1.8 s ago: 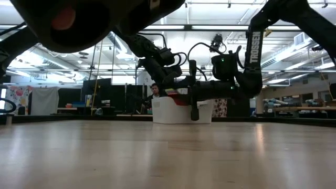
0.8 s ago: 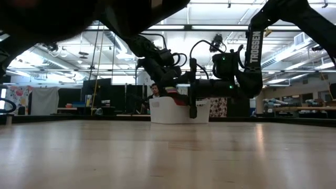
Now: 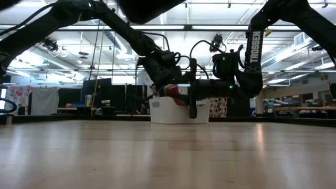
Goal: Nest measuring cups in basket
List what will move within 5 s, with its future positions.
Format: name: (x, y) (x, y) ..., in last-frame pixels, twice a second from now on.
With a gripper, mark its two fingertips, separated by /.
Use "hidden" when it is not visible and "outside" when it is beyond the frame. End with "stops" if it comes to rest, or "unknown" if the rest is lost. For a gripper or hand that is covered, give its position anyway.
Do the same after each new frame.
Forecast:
robot's right gripper: (167, 90)/(168, 100) (168, 94)/(168, 101) (168, 99)/(169, 103) (169, 99)/(169, 104) (169, 99)/(169, 104) (168, 97)/(169, 103) (168, 93)/(169, 103) (168, 91)/(168, 101) stops

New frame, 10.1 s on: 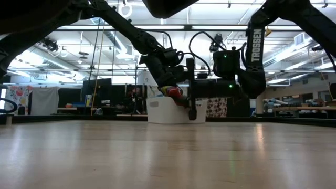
stack of colorful measuring cups: (172, 94) (172, 93) (172, 93) (172, 93) (174, 92) (175, 92) (178, 92) (181, 95) (185, 104) stops
robot's left gripper: (181, 104)/(181, 104) (181, 104)/(181, 104) (180, 105)/(180, 105) (180, 105)/(180, 105) (180, 105)/(180, 105) (180, 105)/(180, 105) (178, 107)/(178, 107) (178, 107)/(178, 107) (180, 96)/(180, 96) (175, 88)/(175, 88) (168, 48)/(168, 47)
robot's right gripper: (165, 83)/(165, 96) (164, 80)/(165, 94) (163, 84)/(165, 97) (163, 80)/(165, 94) (165, 81)/(168, 94) (162, 77)/(165, 92) (166, 76)/(172, 92) (176, 83)/(184, 97) (176, 83)/(184, 98) (177, 70)/(183, 84) (199, 45)/(205, 58)

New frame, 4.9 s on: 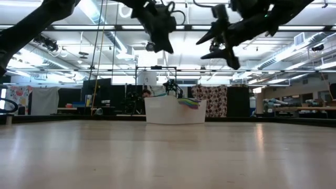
white plastic basket: (175, 110) (175, 110) (175, 110) (179, 110) (188, 111) (192, 111) (192, 111) (190, 111) (184, 111) (179, 111) (177, 111)
stack of colorful measuring cups: (186, 104) (186, 104) (186, 104) (188, 105) (190, 105) (190, 105) (190, 105) (187, 105) (180, 106) (173, 106) (171, 106)
robot's left gripper: (173, 53)/(173, 53) (160, 42)/(160, 41) (163, 96)/(163, 96) (163, 108)/(163, 108) (165, 106)/(165, 106) (160, 104)/(160, 104) (168, 95)/(168, 95) (172, 106)/(172, 106) (167, 106)/(168, 106) (145, 105)/(145, 104) (158, 107)/(158, 107)
robot's right gripper: (194, 45)/(198, 59) (219, 64)/(227, 75) (219, 63)/(226, 75) (219, 64)/(226, 75) (217, 62)/(224, 73) (218, 63)/(225, 74) (232, 83)/(242, 89) (219, 103)/(227, 108) (206, 108)/(213, 114) (200, 100)/(206, 109) (198, 99)/(203, 107)

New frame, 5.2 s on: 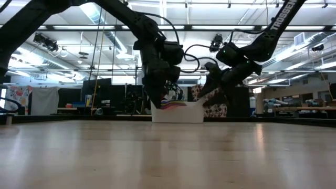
white plastic basket: (177, 111) (177, 111) (177, 111) (175, 111) (174, 109) (171, 111) stops
robot's left gripper: (159, 108)/(159, 108) (154, 93)/(154, 93) (148, 112)/(149, 112) (158, 109)/(158, 109) (159, 107)/(159, 107) (155, 109)/(155, 109) (157, 109)/(157, 108) (139, 115)/(139, 115) (138, 115)/(138, 115) (137, 97)/(137, 97) (117, 32)/(117, 32)
robot's right gripper: (197, 98)/(202, 106) (201, 78)/(205, 87) (188, 93)/(193, 103) (188, 101)/(193, 110) (190, 98)/(194, 106) (191, 101)/(195, 110) (190, 98)/(194, 108) (185, 91)/(188, 104) (184, 98)/(188, 106) (184, 78)/(187, 88) (210, 28)/(211, 37)

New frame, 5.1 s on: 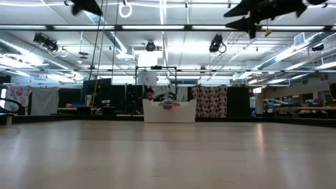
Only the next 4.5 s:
robot's left gripper: (105, 17)/(105, 17) outside outside outside outside (83, 26)/(83, 26) (91, 52)/(91, 52) (91, 57)/(91, 57) stops
robot's right gripper: (220, 18)/(221, 28) (252, 12)/(254, 22) (271, 23)/(275, 31) (284, 30)/(289, 38) (262, 37)/(265, 46) (256, 54)/(260, 61) (256, 70)/(261, 74) (255, 72)/(260, 77) stops

